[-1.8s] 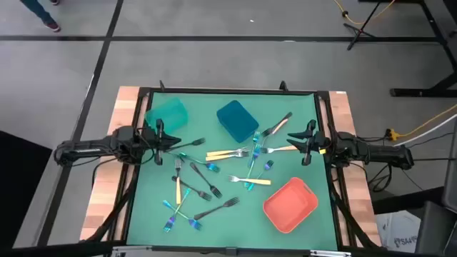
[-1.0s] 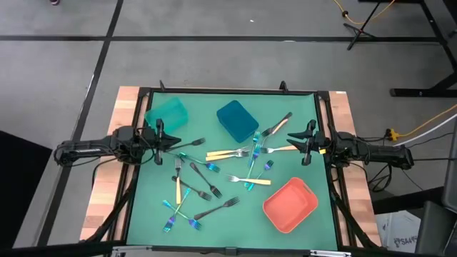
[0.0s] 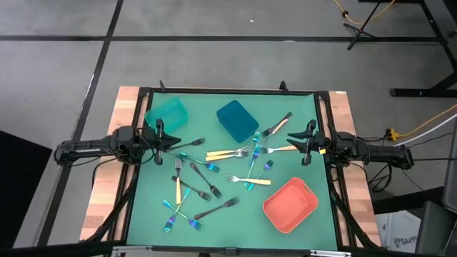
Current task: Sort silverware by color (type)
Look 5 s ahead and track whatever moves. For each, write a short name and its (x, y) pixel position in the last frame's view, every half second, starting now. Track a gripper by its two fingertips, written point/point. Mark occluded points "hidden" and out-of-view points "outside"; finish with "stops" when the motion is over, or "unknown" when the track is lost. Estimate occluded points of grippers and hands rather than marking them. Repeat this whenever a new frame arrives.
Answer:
robot's right gripper: (287, 140)/(287, 135) (287, 139)/(288, 135) (287, 139)/(288, 135) (287, 138)/(288, 135) (288, 139)/(289, 131) (290, 138)/(292, 129) (285, 145)/(287, 136) (282, 148)/(284, 139) (284, 154)/(285, 145) (284, 156)/(284, 148) (285, 155)/(285, 151)

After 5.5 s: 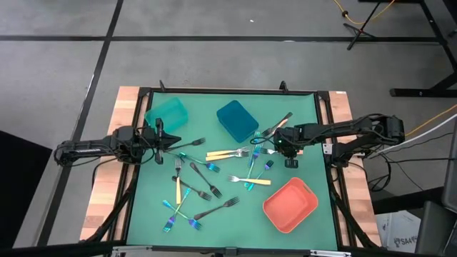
cream-handled fork: (282, 151) (284, 149) (285, 147) (280, 145) (276, 152) (279, 173) (283, 191) (289, 199) (290, 202) (290, 204) (288, 206)
robot's right gripper: (285, 153)/(285, 152) (285, 153)/(285, 151) (287, 149)/(287, 147) (281, 144)/(281, 143) (276, 155)/(276, 153) (280, 178)/(279, 176) (287, 192)/(287, 190) (293, 200)/(292, 198) (293, 205)/(292, 204) (295, 201)/(295, 199) (290, 206)/(289, 204)

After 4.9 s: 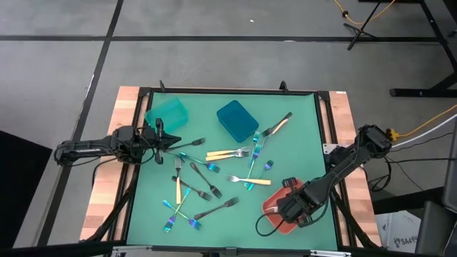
robot's right gripper: (291, 205)/(290, 203) (289, 206)/(289, 204) (290, 208)/(288, 202) (291, 209)/(289, 203) (293, 210)/(290, 204) (293, 204)/(291, 197) (287, 194)/(285, 188) (261, 187)/(261, 180) (252, 184)/(251, 178) stops

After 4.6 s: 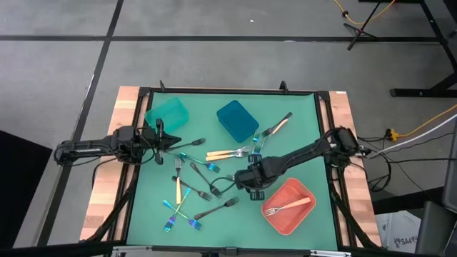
cream-handled fork: (250, 181) (250, 181) (250, 181) (250, 181) (250, 181) (250, 182) (249, 183) (246, 184) (248, 193) (260, 200) (271, 201)
robot's right gripper: (251, 181)/(251, 175) (250, 183)/(250, 177) (251, 184)/(250, 178) (250, 184)/(250, 178) (250, 183)/(250, 179) (250, 182)/(250, 181) (251, 184)/(251, 183) (249, 183)/(249, 183) (252, 191)/(252, 191) (266, 199)/(266, 198) (284, 201)/(284, 200)

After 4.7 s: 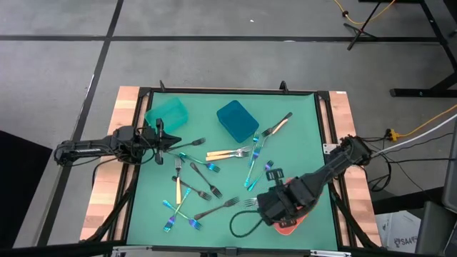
cream-handled fork: (268, 200) (274, 201) (280, 203) (286, 204) stops
robot's left gripper: (182, 140)/(182, 140) (182, 140)/(182, 140) (181, 139)/(181, 139) (181, 139)/(181, 139) (181, 139)/(181, 139) (181, 139)/(181, 139) (181, 139)/(181, 139) (181, 139)/(181, 139) (176, 132)/(176, 132) (162, 123)/(162, 125) (172, 120)/(172, 125)
robot's right gripper: (274, 198)/(273, 197) (291, 196)/(290, 195) (291, 199)/(291, 198) (289, 204)/(289, 203) stops

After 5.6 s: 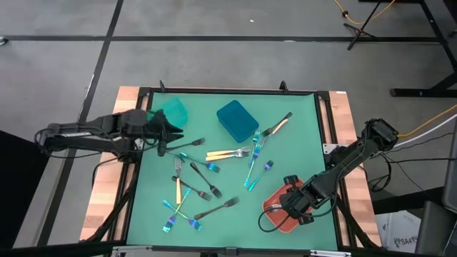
robot's left gripper: (183, 132)/(184, 136) (173, 144)/(174, 148) (173, 148)/(174, 152) (171, 153)/(172, 157) (169, 153)/(170, 157) (170, 153)/(171, 157) (172, 153)/(173, 157) (175, 152)/(176, 156) stops

